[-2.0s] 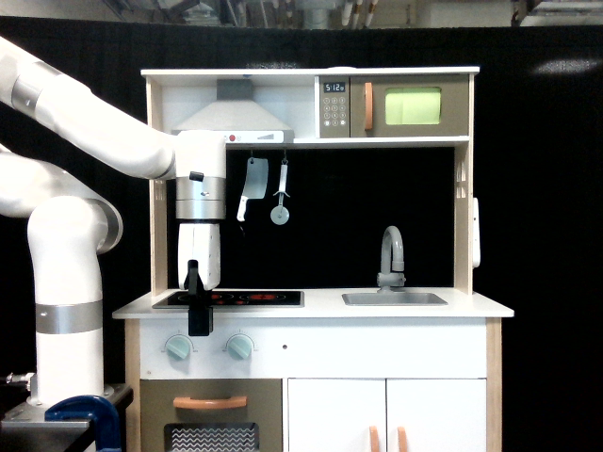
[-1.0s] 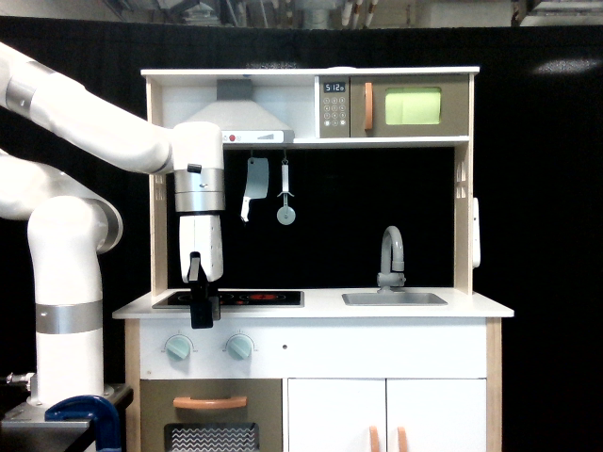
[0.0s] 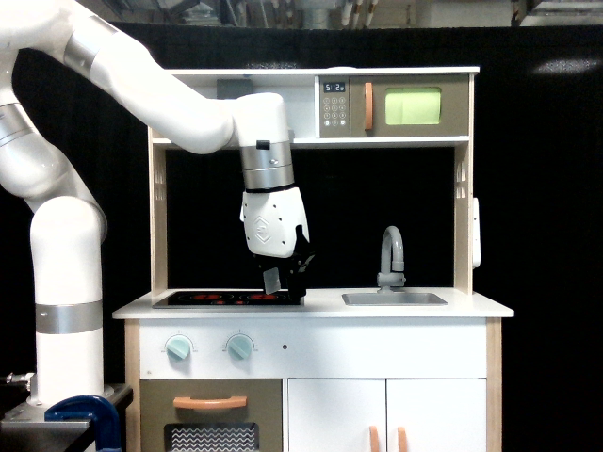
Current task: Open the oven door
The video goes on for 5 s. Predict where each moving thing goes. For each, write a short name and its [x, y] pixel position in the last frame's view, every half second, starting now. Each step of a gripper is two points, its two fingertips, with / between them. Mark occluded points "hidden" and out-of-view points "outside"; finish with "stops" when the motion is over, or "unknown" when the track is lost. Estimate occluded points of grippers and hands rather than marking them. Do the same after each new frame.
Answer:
gripper: [266, 286]/[301, 293] [290, 270]/[335, 276] [303, 253]/[350, 260] [308, 245]/[358, 251] [310, 237]/[361, 244] [311, 230]/[363, 236] [317, 204]/[367, 210] [324, 175]/[372, 180] [337, 148]/[382, 152] [348, 126]/[391, 130] [354, 115]/[397, 118]

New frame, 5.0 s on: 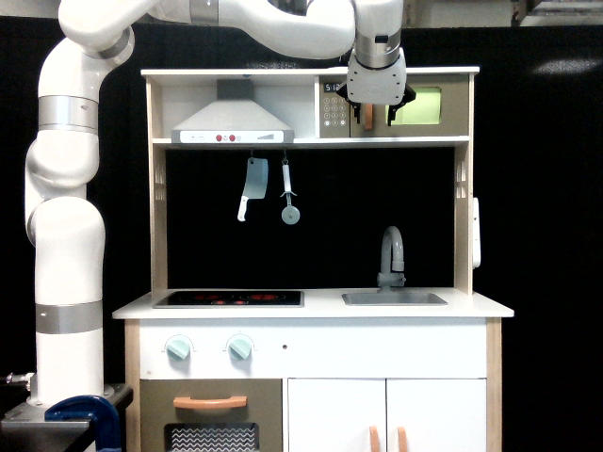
brown microwave door with orange handle: [409, 106] [409, 106] [409, 106] [409, 106] [410, 106] [411, 105] [419, 104] [425, 102] stops
gripper: [354, 115]/[397, 118] [353, 110]/[396, 113] [349, 106]/[392, 110] [364, 112]/[374, 113] [370, 114]/[370, 114] [374, 114]/[374, 114] [388, 111]/[388, 111] [401, 108]/[401, 108] [414, 109]/[414, 109] [400, 106]/[437, 108] [396, 105]/[444, 108]

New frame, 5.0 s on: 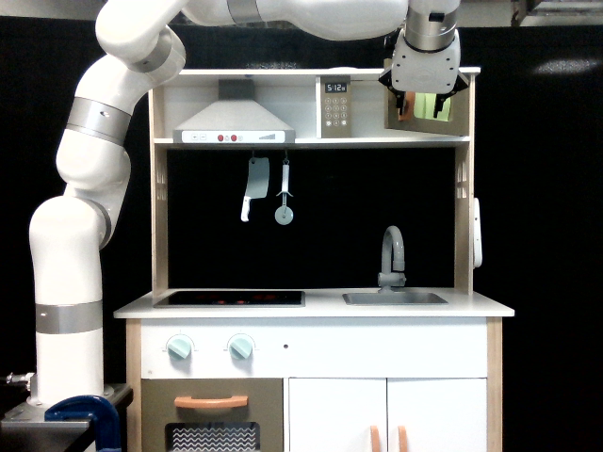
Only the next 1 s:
gripper: [396, 105]/[444, 108] [389, 111]/[438, 114] [365, 133]/[415, 137]

